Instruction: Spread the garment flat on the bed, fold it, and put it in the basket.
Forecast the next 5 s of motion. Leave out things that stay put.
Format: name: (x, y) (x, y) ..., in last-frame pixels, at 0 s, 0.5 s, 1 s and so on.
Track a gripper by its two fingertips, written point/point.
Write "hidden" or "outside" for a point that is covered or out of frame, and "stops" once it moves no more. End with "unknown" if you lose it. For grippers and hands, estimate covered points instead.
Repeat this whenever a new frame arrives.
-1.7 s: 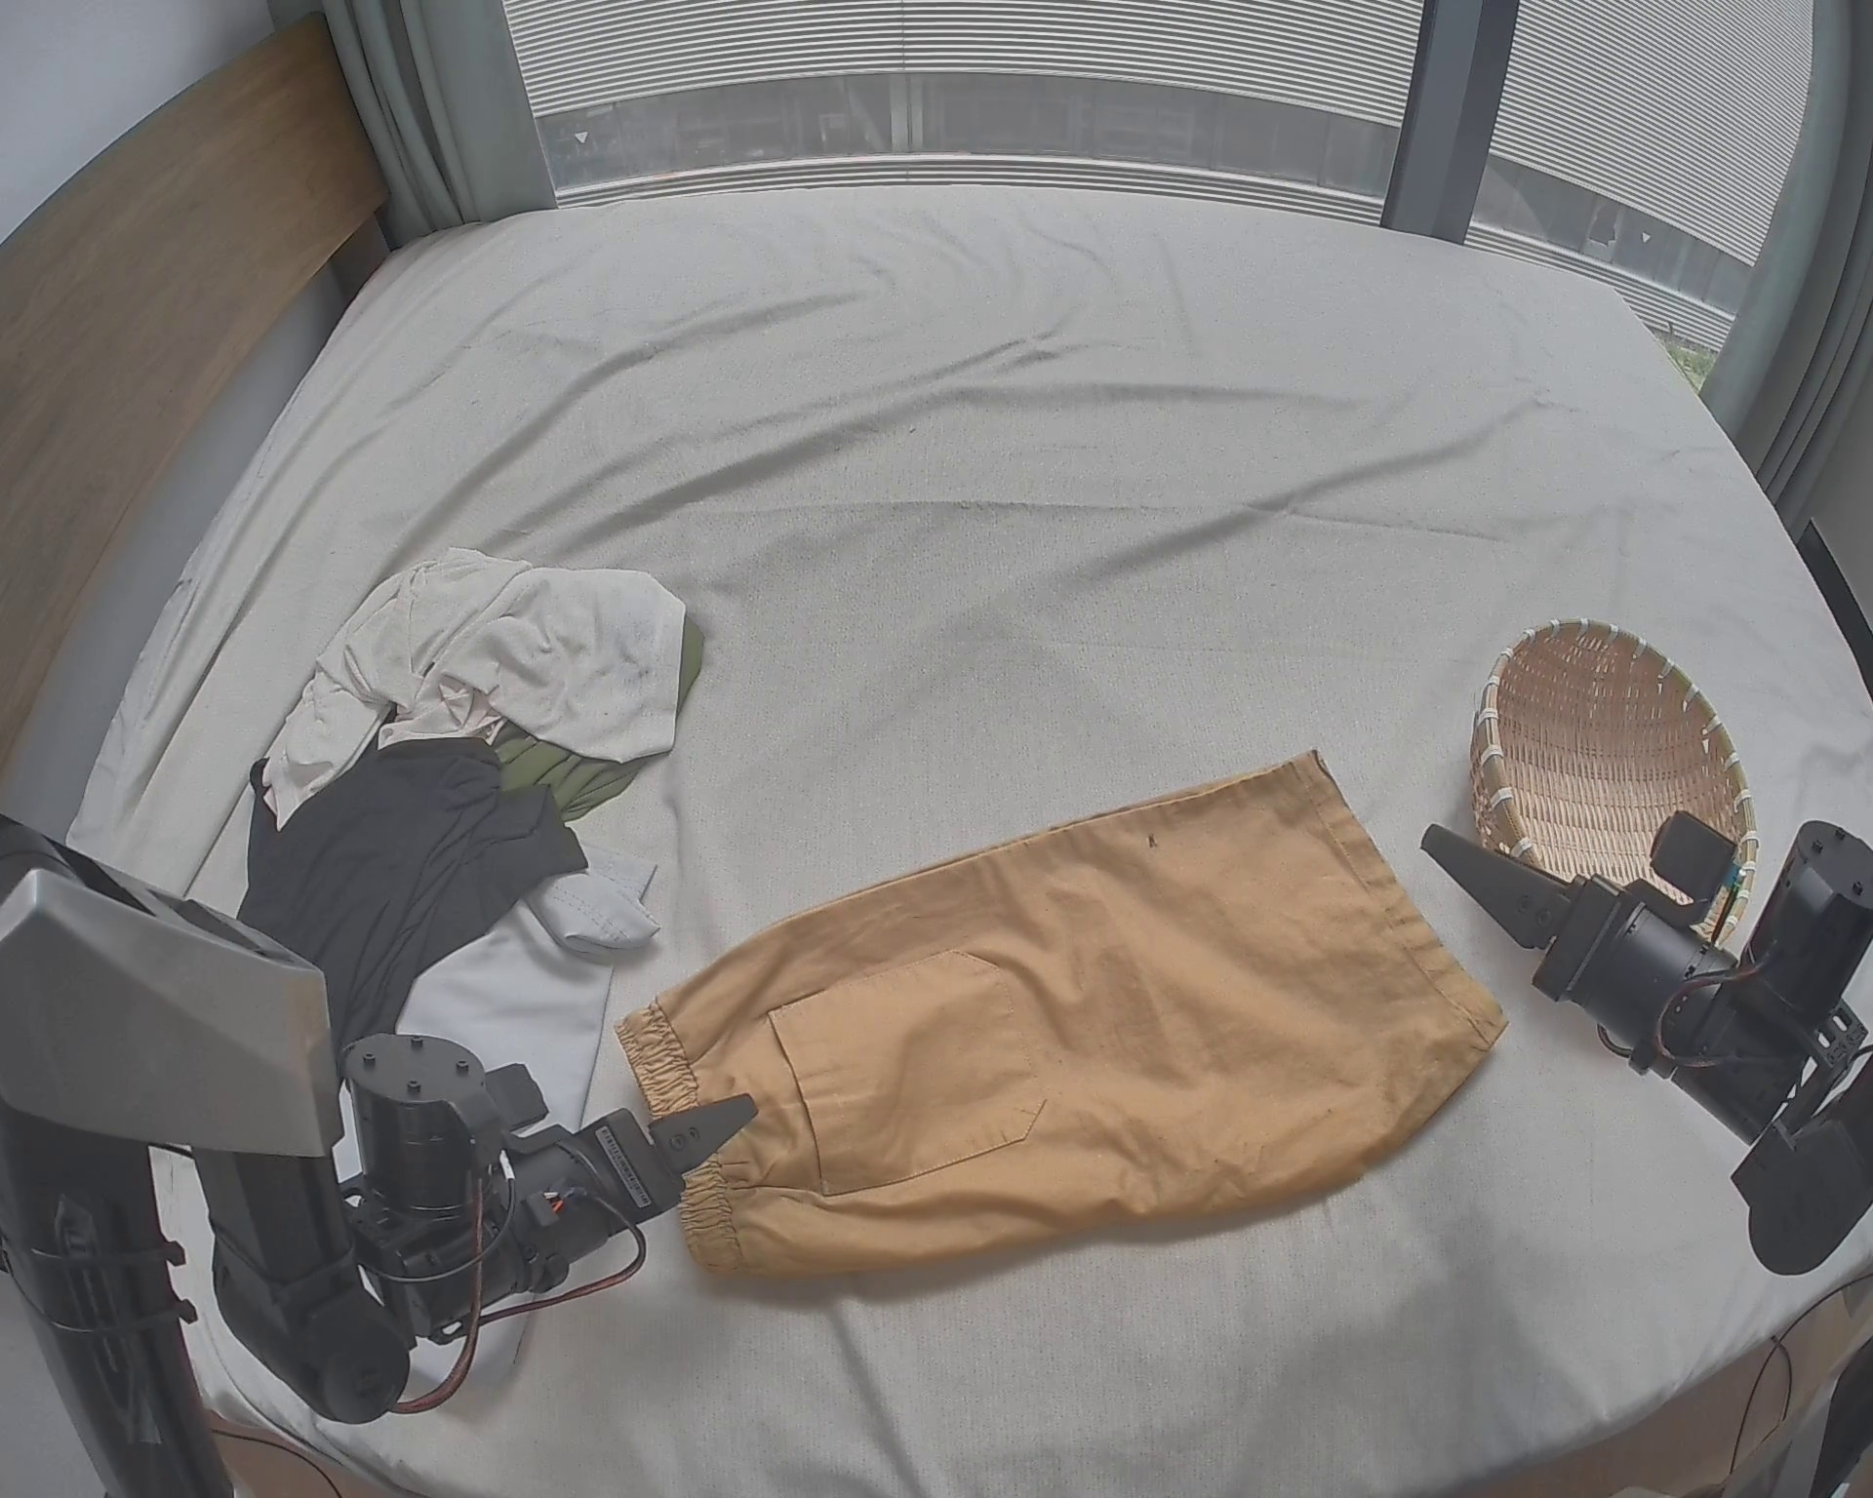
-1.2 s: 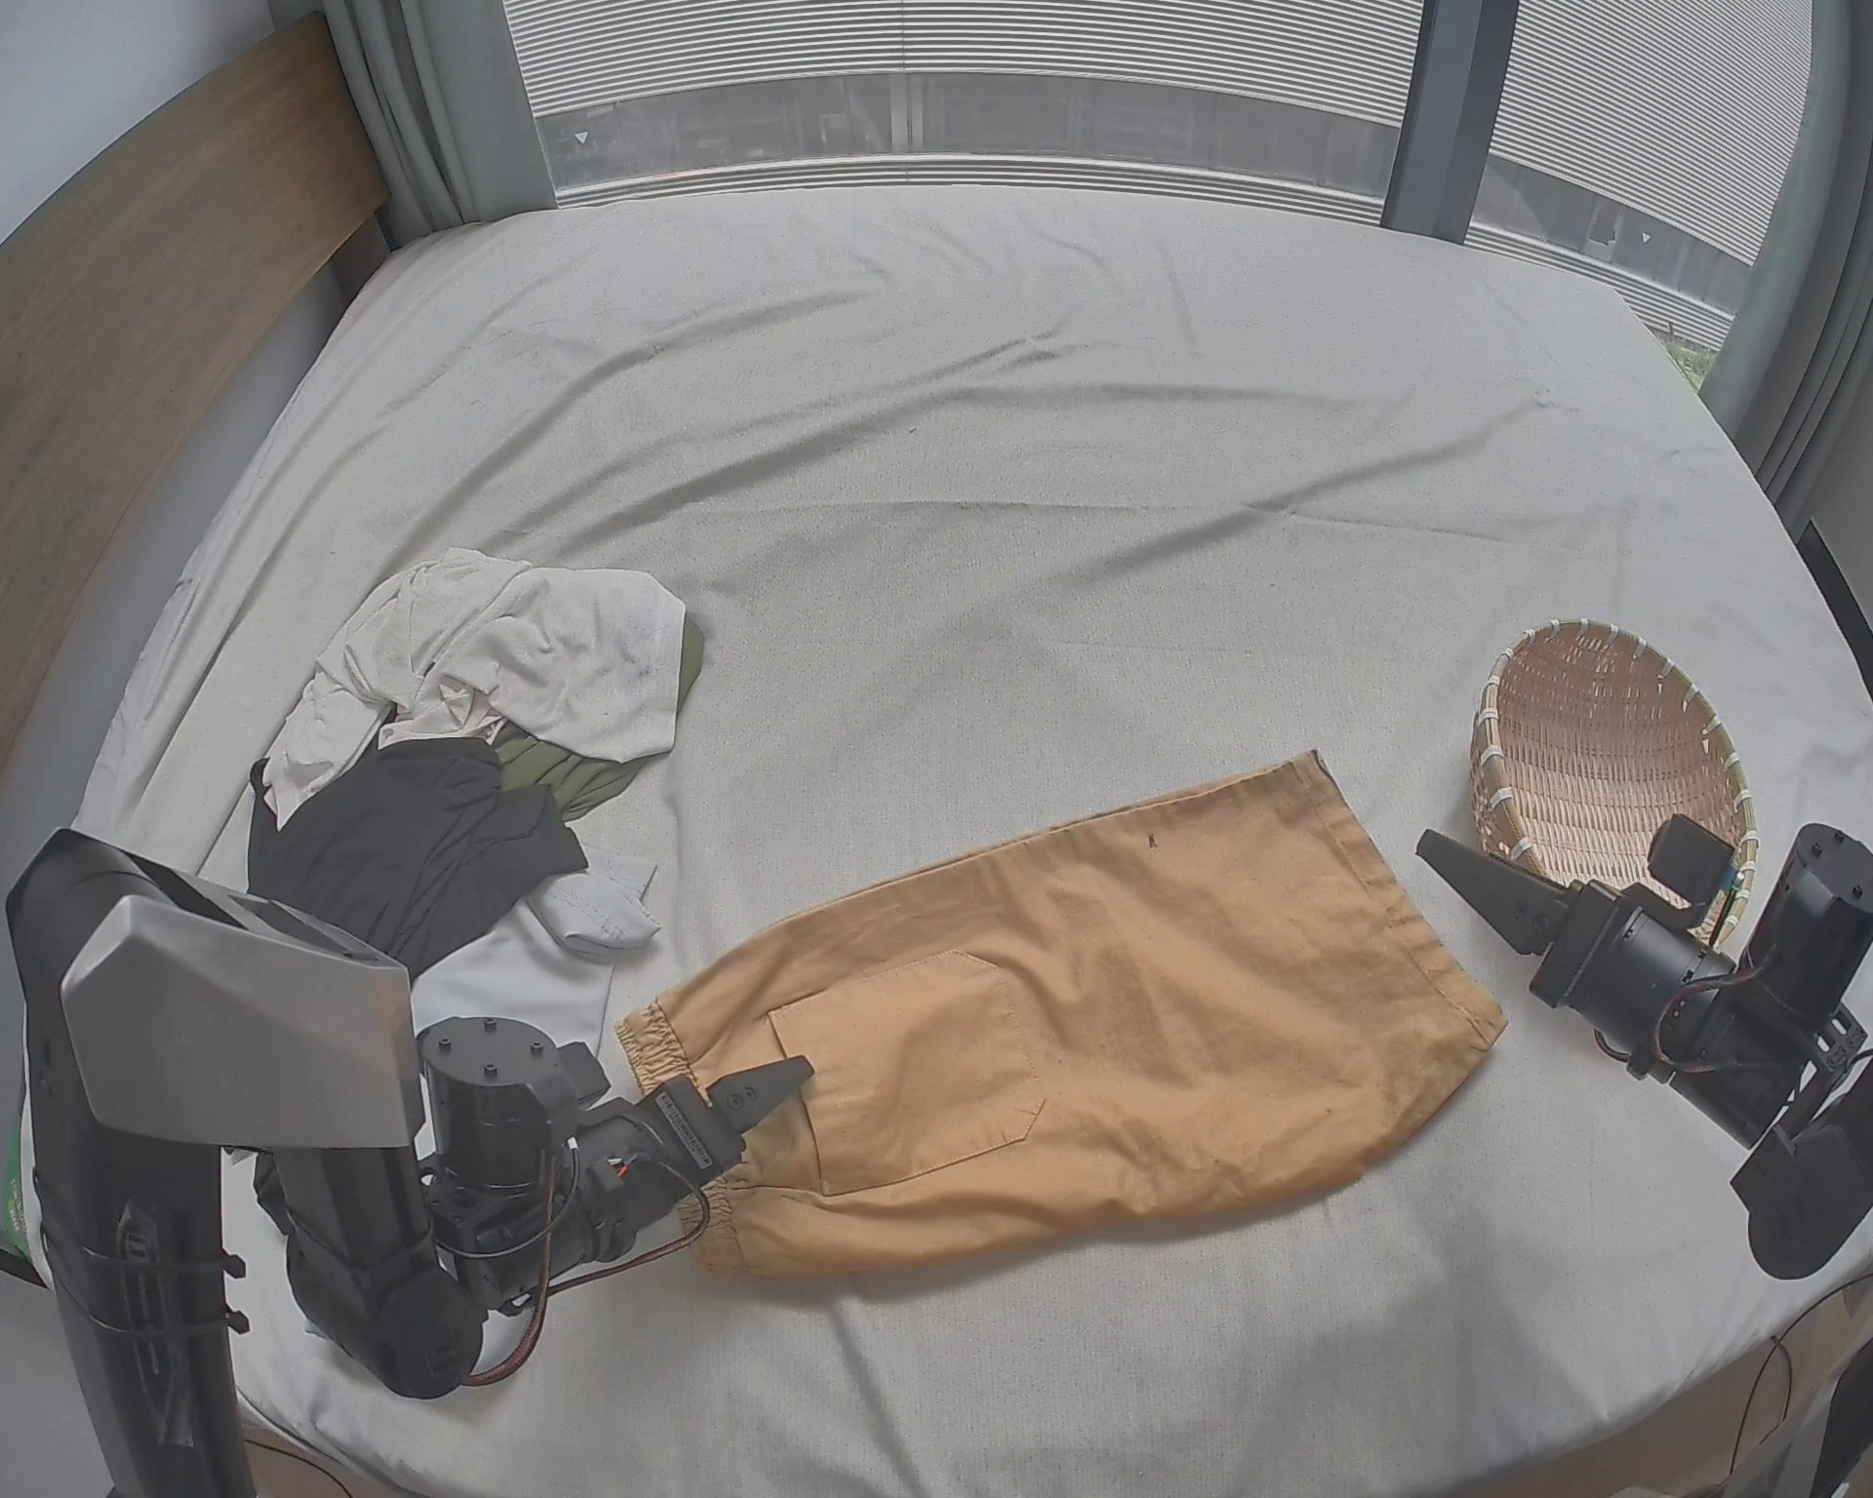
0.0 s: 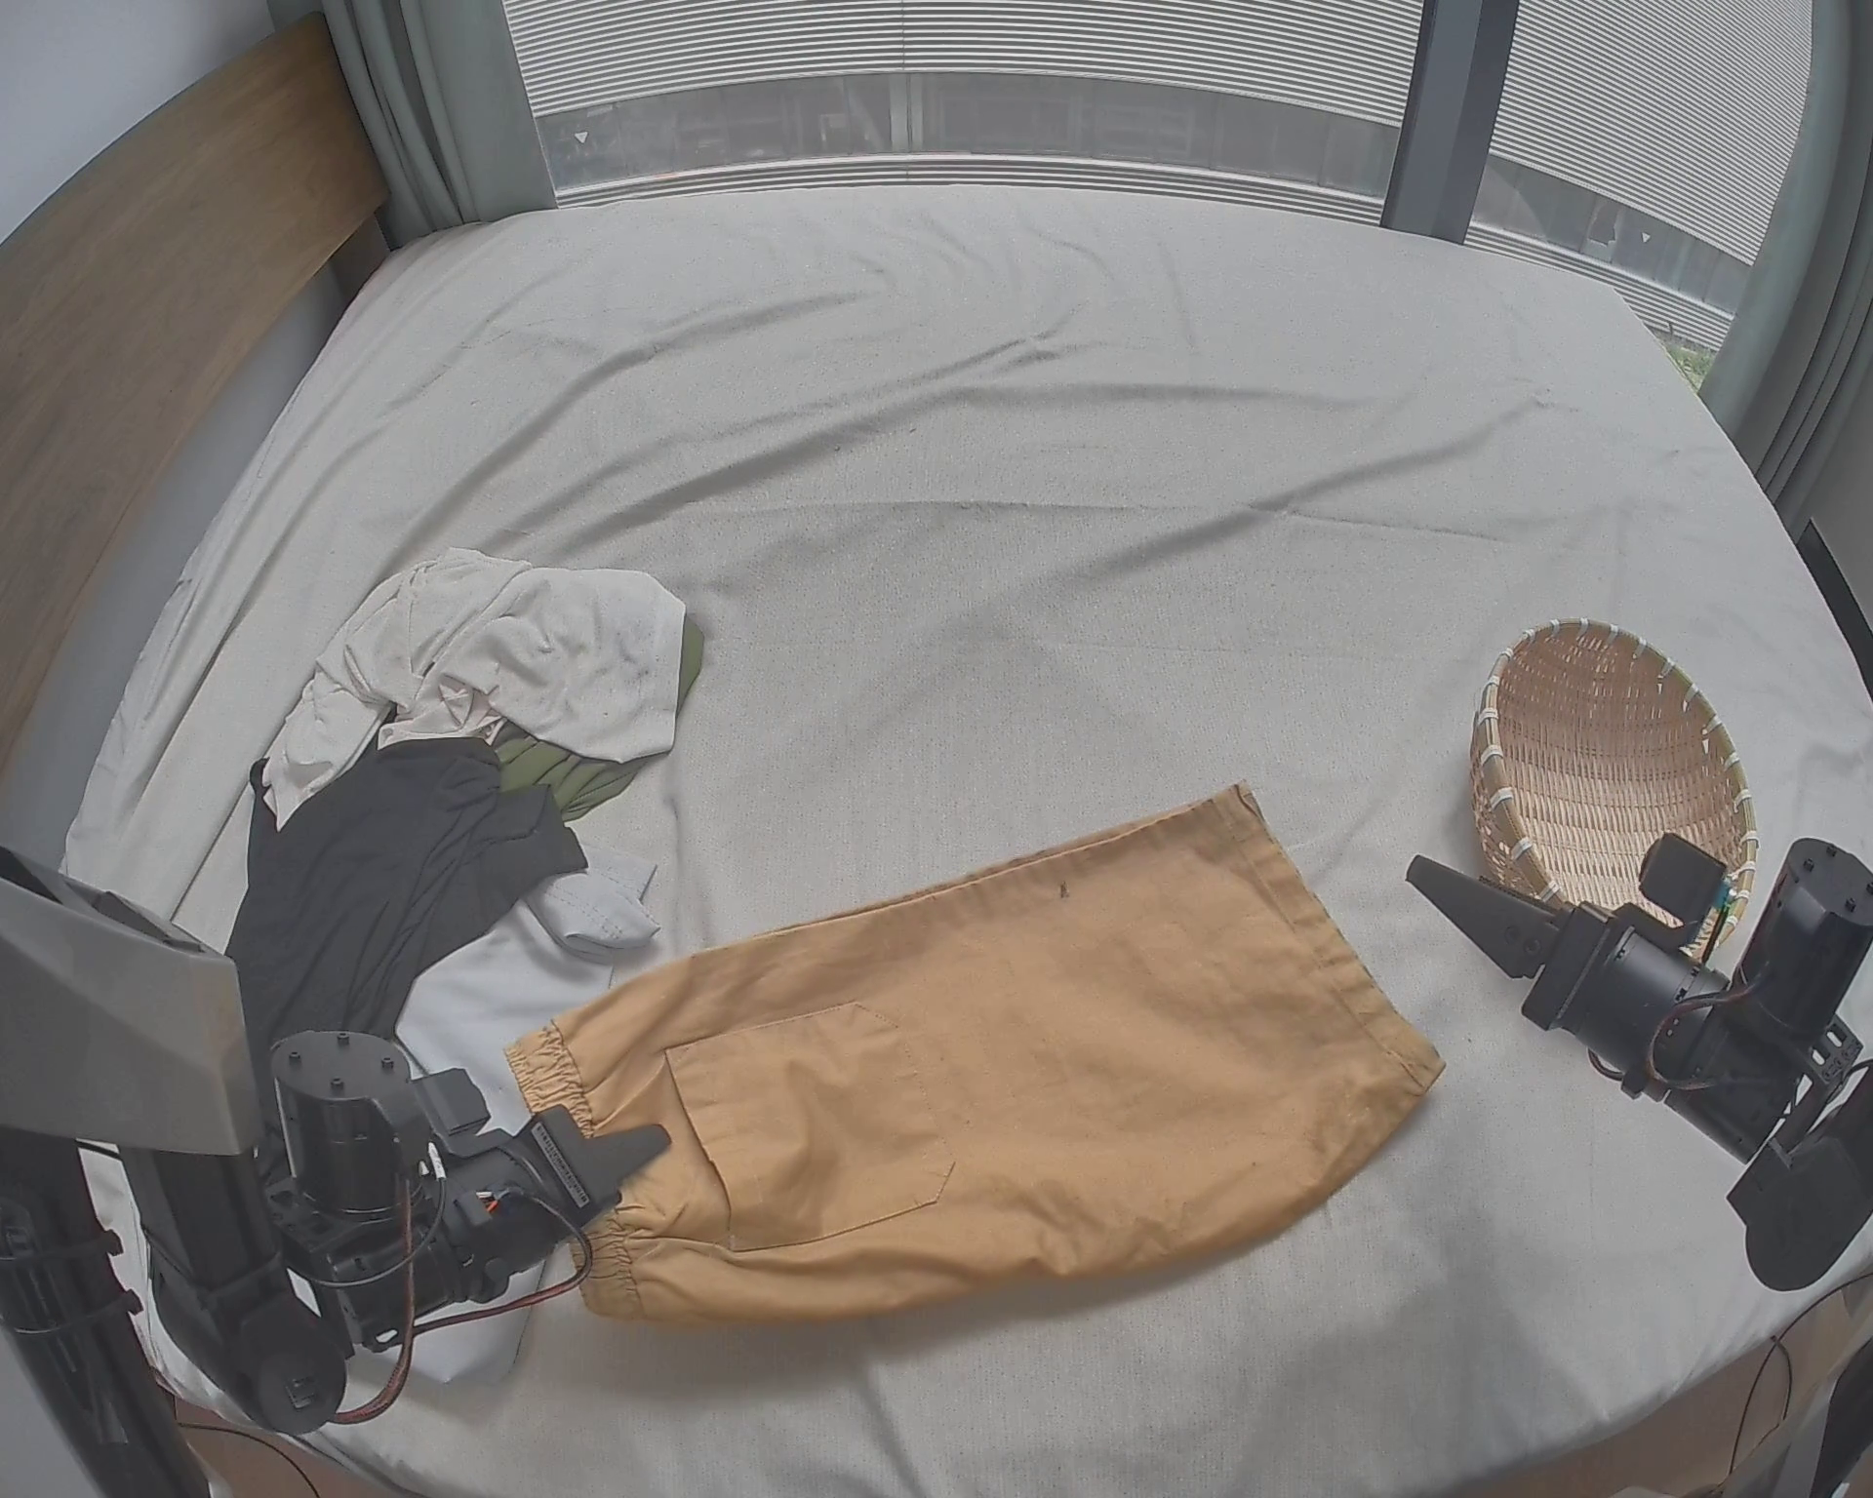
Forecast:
tan shorts: (992, 1071) (970, 1072) (947, 1073) (955, 1070) (1009, 1061) (1062, 1053) (1100, 1050) (1106, 1055) stops
robot's left gripper: (643, 1146)/(654, 1138) (591, 1131)/(600, 1122) (562, 1114)/(571, 1104) (737, 1069)/(747, 1061) (871, 973)/(883, 965) (974, 929)/(988, 922) (1082, 918)/(1096, 911) (1158, 956)/(1173, 950) (1166, 949)/(1190, 939) (1111, 958)/(1220, 909) (1040, 992)/(1157, 950)
robot's right gripper: (1422, 860)/(1486, 878) (1421, 887)/(1485, 904) (1420, 900)/(1485, 915) (1418, 901)/(1482, 917) (1410, 917)/(1475, 931) (1410, 916)/(1475, 930) (1408, 911)/(1473, 926) (1406, 900)/(1471, 915) (1403, 900)/(1468, 915) (1403, 905)/(1468, 919) (1391, 919)/(1458, 932)

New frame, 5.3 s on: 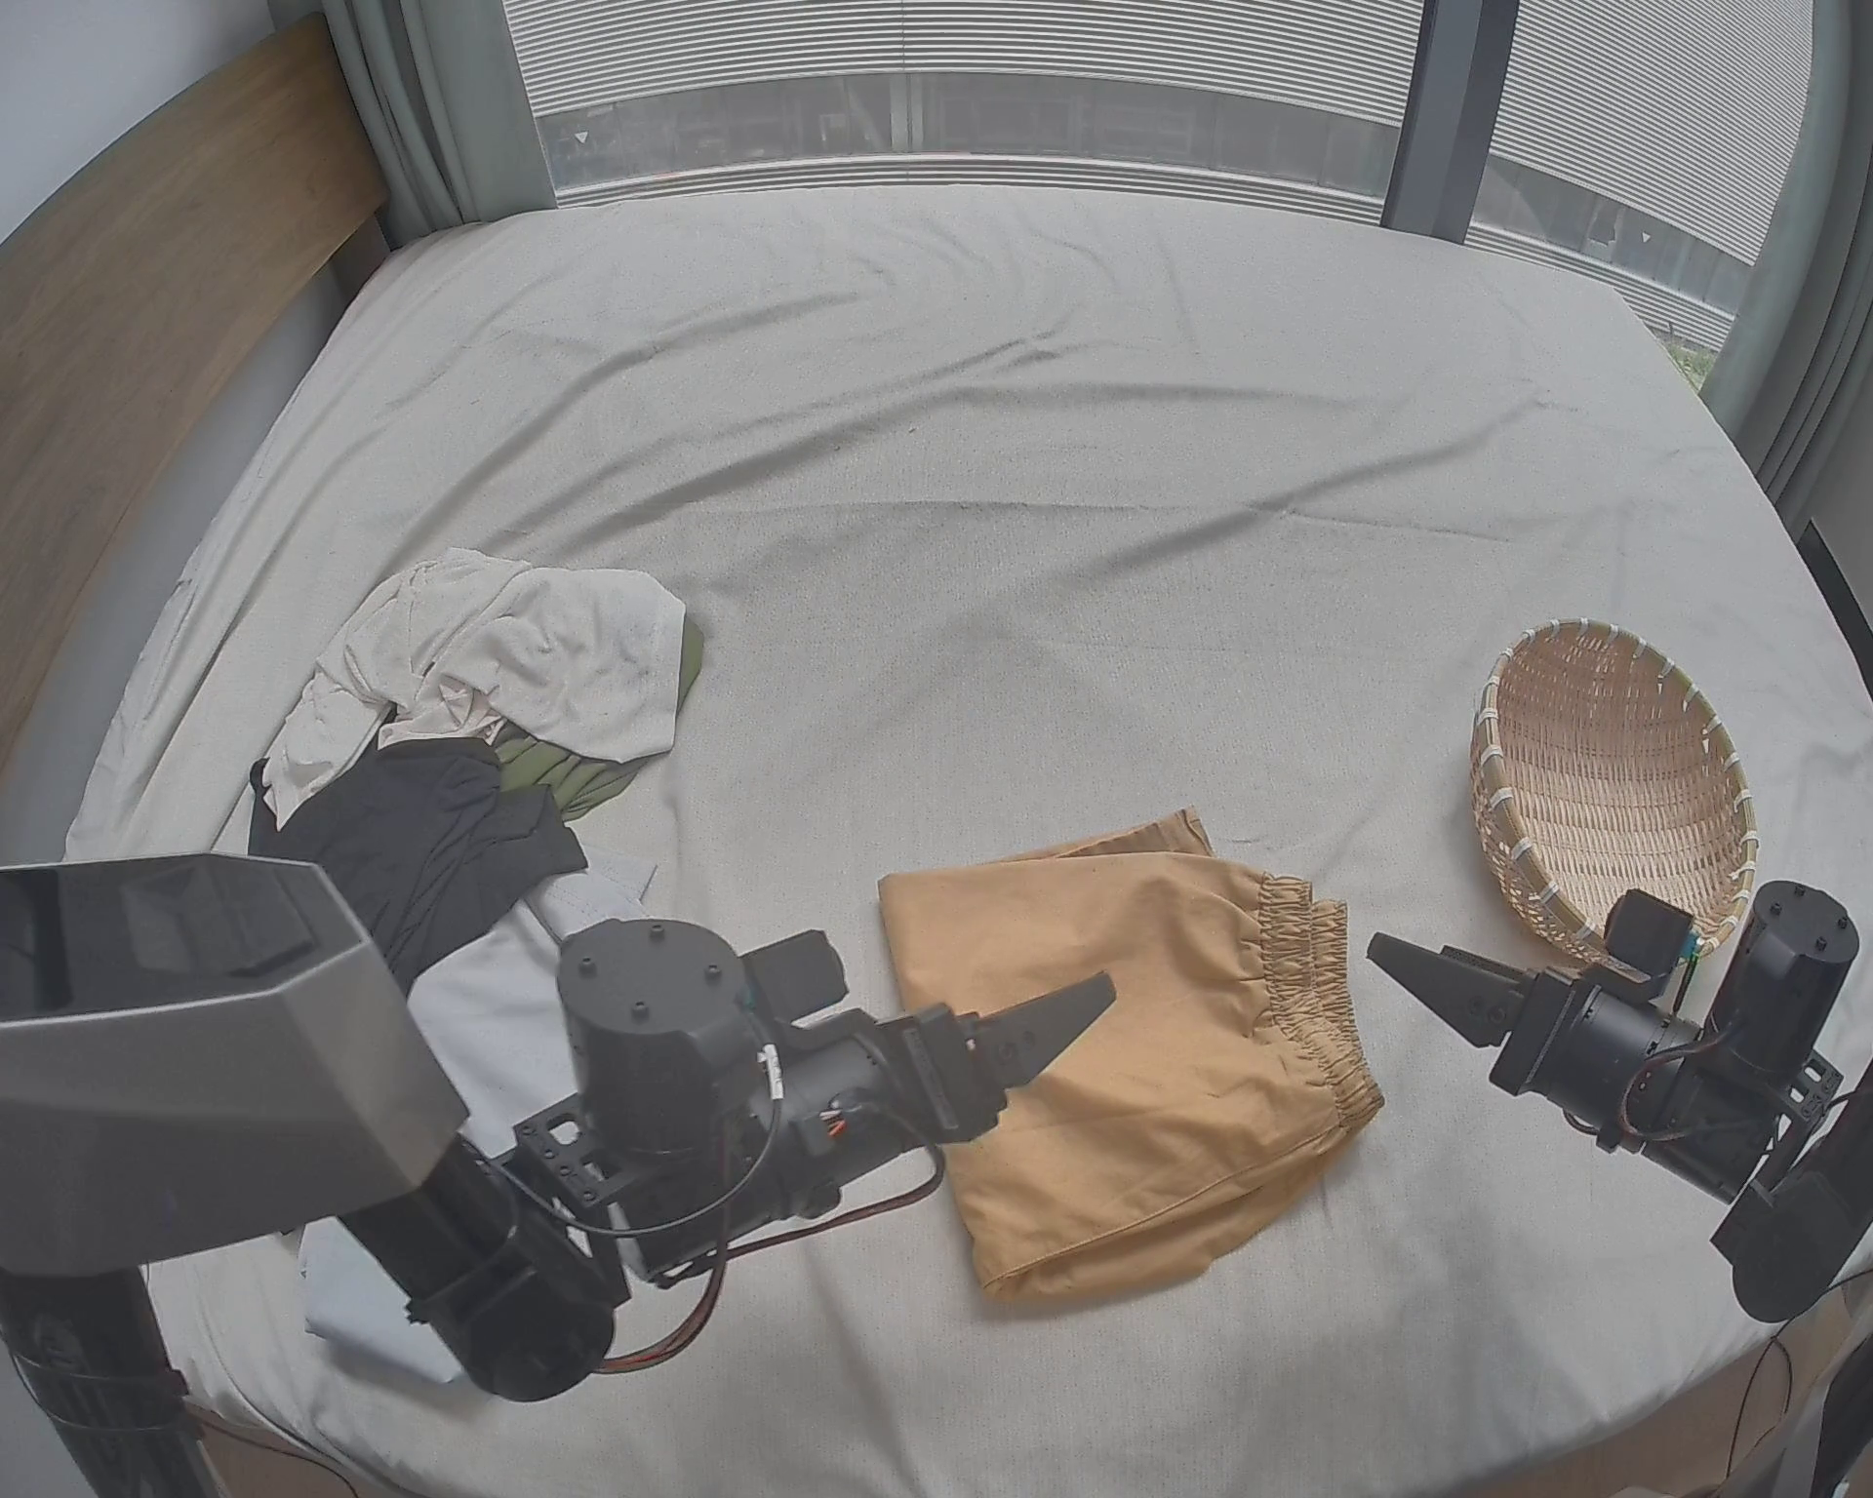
tan shorts: (1121, 1053) (1121, 1053) (1121, 1053) (1121, 1053) (1121, 1053) (1121, 1053) (1128, 1051) (1127, 1043) (1172, 1022) (1227, 981) (1311, 895)
robot's left gripper: (964, 1020)/(1094, 993) (733, 975)/(857, 976) (628, 968)/(729, 963) (634, 1009)/(739, 1010) (635, 1007)/(740, 1007) (632, 1006)/(736, 1005) (633, 1006)/(737, 1004) (634, 1009)/(738, 1007) (624, 1009)/(742, 1044) (584, 997)/(712, 1081) (603, 1008)/(732, 1100)
robot's right gripper: (1380, 938)/(1448, 948) (1381, 960)/(1450, 964) (1355, 1021)/(1431, 1010) (1354, 1116)/(1436, 1110) (1309, 1159)/(1392, 1151) (1238, 1118)/(1323, 1108) (1280, 1112)/(1290, 1111) (1279, 1079)/(1289, 1077) (1311, 994)/(1319, 990) (1342, 926)/(1348, 918) (1451, 811)/(1456, 804)

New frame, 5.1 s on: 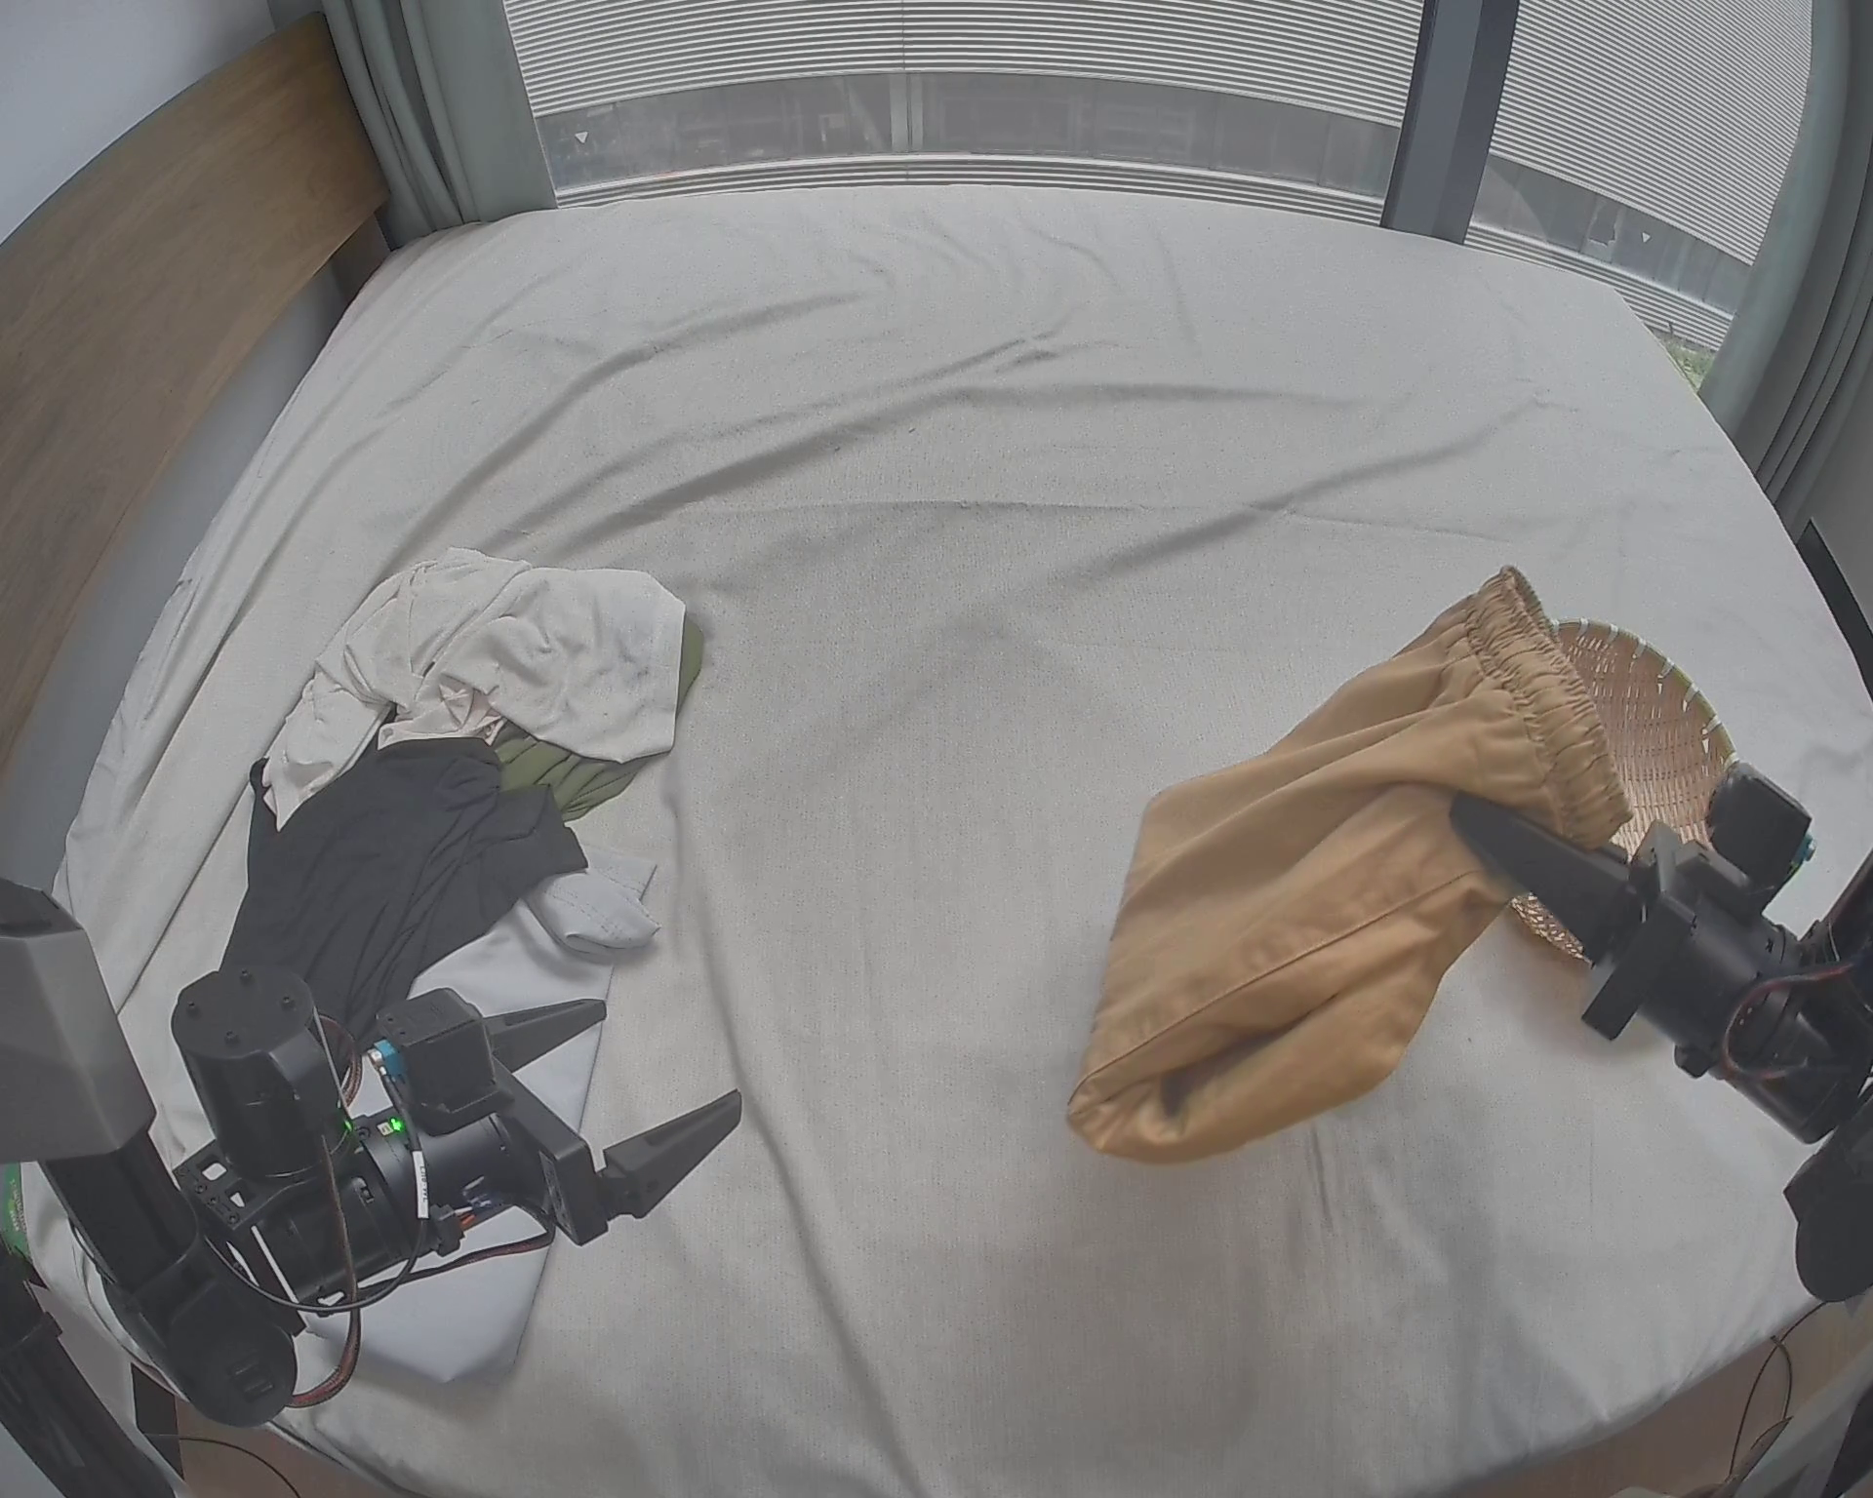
tan shorts: (1338, 872) (1501, 734) (1601, 661) (1581, 723) (1561, 736) (1565, 747) (1569, 757) (1574, 770) stops
robot's left gripper: (603, 1007)/(732, 1101) (604, 1008)/(733, 1101) (612, 1014)/(742, 1109) (621, 1022)/(750, 1121) (621, 1023)/(751, 1121) (621, 1021)/(751, 1119) (626, 1021)/(759, 1134) (496, 960)/(627, 1081) (333, 1073)/(425, 1214) (224, 1240)/(304, 1361) (140, 1262)/(259, 1379)
robot's right gripper: (1481, 779)/(1486, 773) (1623, 649)/(1631, 647) (1705, 613)/(1713, 615) (1703, 694)/(1712, 696) (1691, 671)/(1760, 691) (1637, 685)/(1707, 697) (1433, 880)/(1506, 819) (1532, 997)/(1596, 908) (1691, 1122)/(1745, 1037) (1775, 1250)/(1830, 1150) (1778, 1237)/(1869, 1170)

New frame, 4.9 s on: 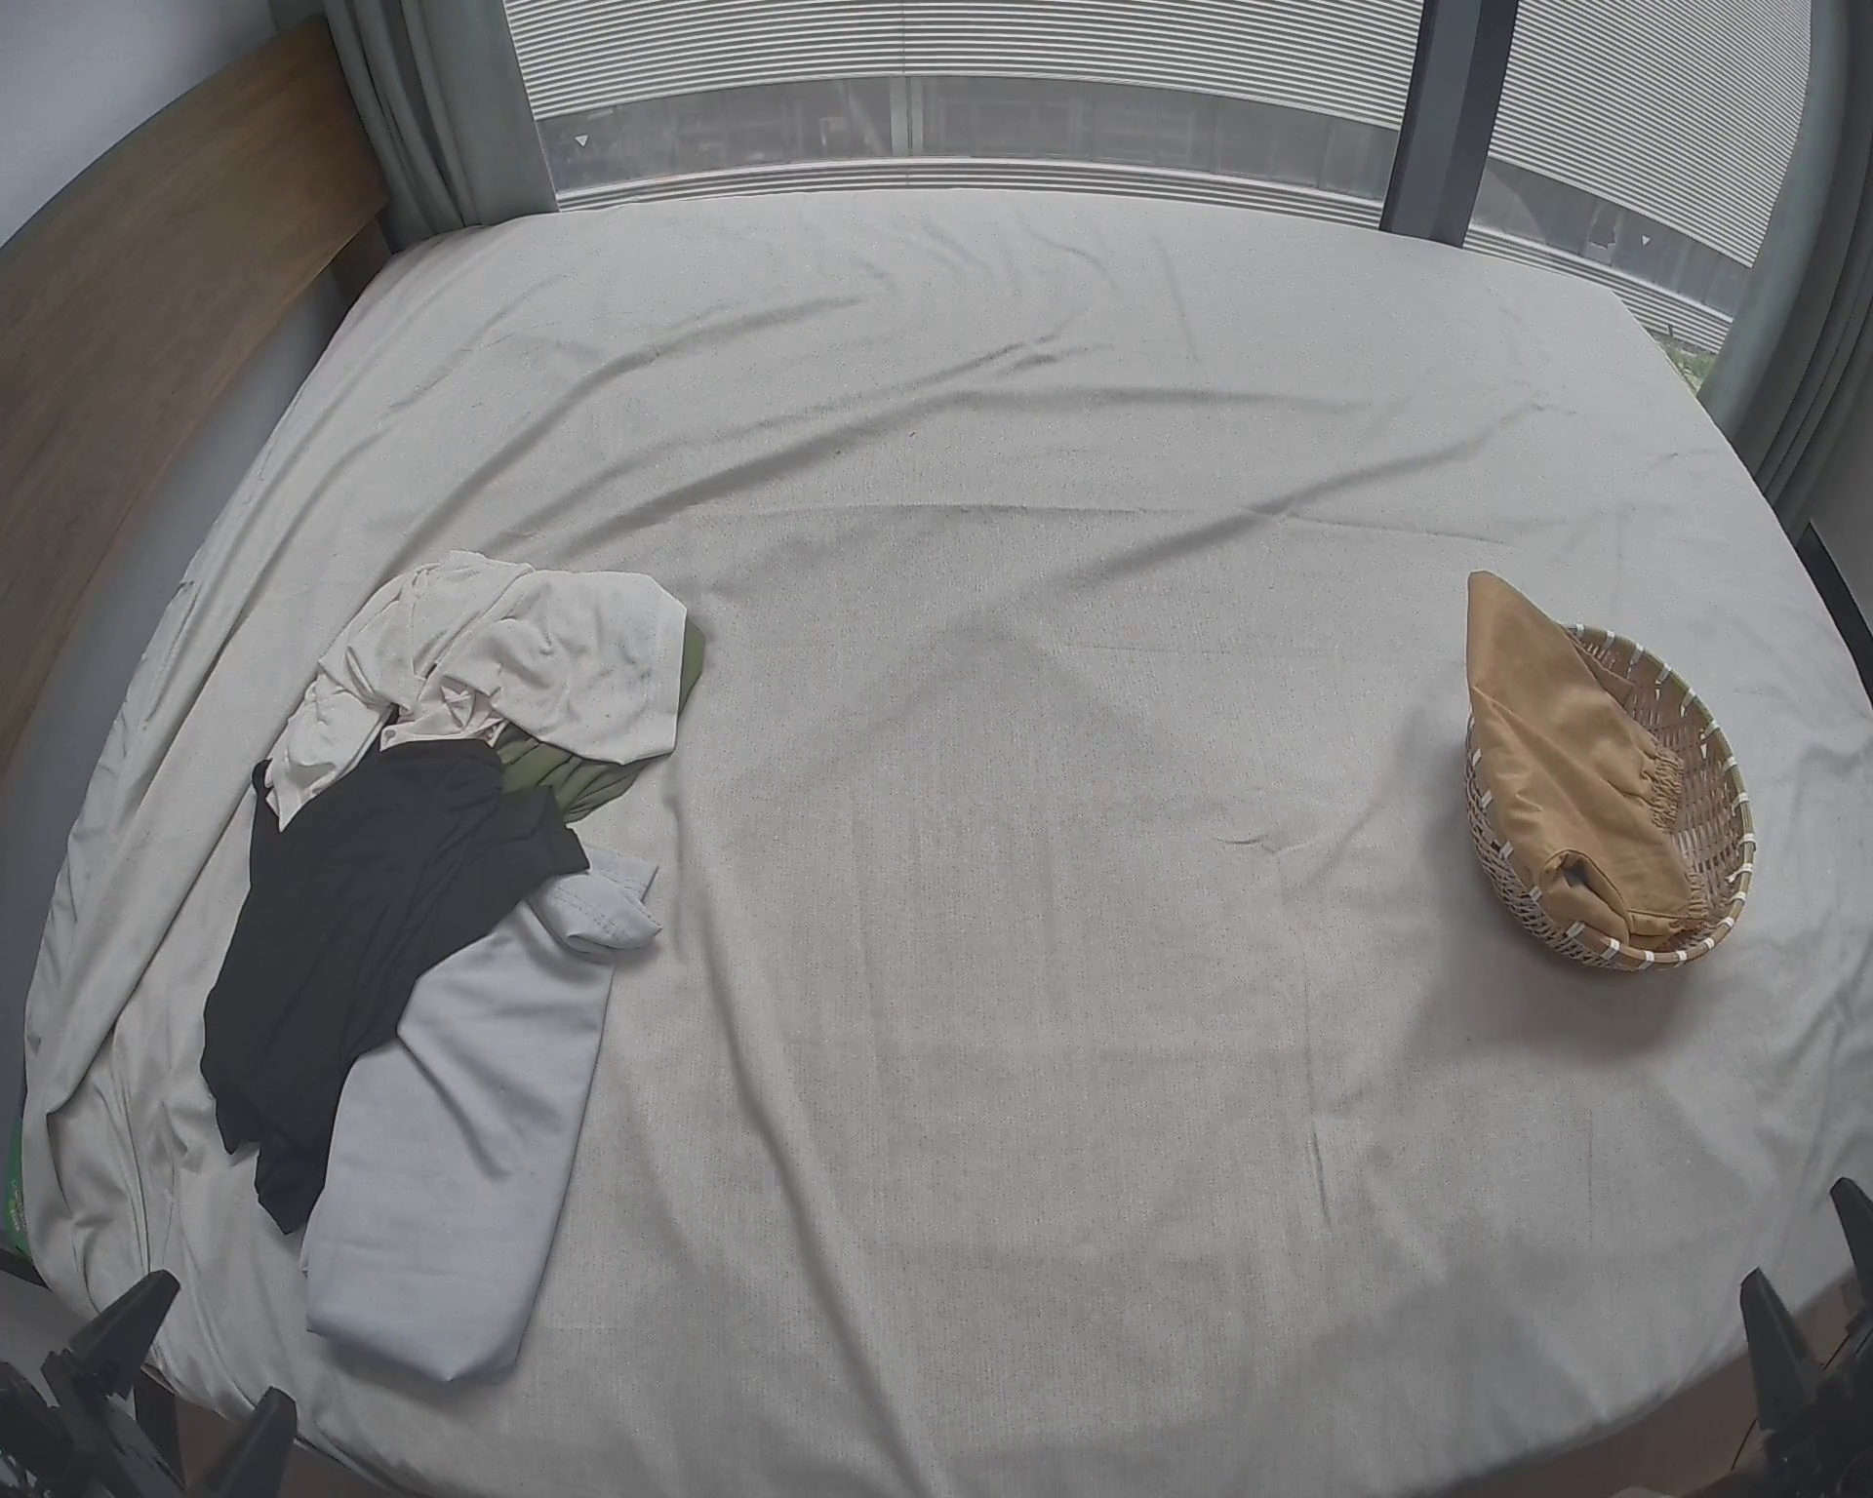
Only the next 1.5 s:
robot's left gripper: (163, 1273)/(274, 1392) (84, 1237)/(213, 1332) (63, 1232)/(193, 1310) (83, 1255)/(214, 1328)

